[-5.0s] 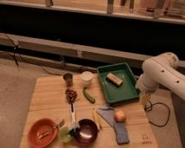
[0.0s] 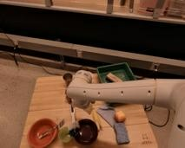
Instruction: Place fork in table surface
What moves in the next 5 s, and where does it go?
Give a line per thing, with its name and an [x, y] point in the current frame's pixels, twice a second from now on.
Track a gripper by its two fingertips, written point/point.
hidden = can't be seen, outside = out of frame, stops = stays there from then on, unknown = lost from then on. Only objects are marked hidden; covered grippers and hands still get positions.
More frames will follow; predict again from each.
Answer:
robot's right gripper: [90, 113]/[74, 107] [84, 114]/[67, 109] [83, 116]/[67, 111] [84, 116]/[68, 110] [84, 113]/[64, 108] [74, 112]/[53, 107] [65, 123]/[42, 118] [64, 126]/[41, 122] [65, 126]/[42, 122] [68, 125]/[46, 121] [63, 124]/[53, 122]

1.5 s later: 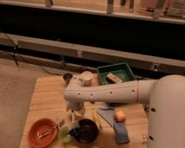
metal fork: [51, 130] [51, 130] [51, 130] [51, 130] [51, 130] [51, 130] [51, 130] [48, 131] [48, 132] [50, 130] [50, 117]
orange bowl: [43, 133] [43, 133] [43, 133] [43, 133] [43, 133] [43, 133] [43, 133] [41, 134] [40, 134] stops
robot's right gripper: [84, 116]/[68, 110] [84, 113]/[64, 108] [74, 112]/[53, 107] [65, 123]/[42, 118] [64, 126]/[41, 122] [65, 126]/[42, 122] [68, 125]/[46, 121] [63, 124]/[53, 122] [59, 122]/[58, 122] [58, 119]/[56, 119] [55, 111]/[54, 110]

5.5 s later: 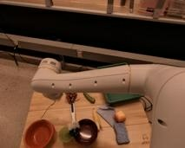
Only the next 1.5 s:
metal fork: [51, 106] [55, 100] [59, 103] [59, 103]
robot's right gripper: [57, 100]/[56, 99] [61, 96]/[60, 95] [67, 99]/[62, 98] [71, 100]/[56, 95]

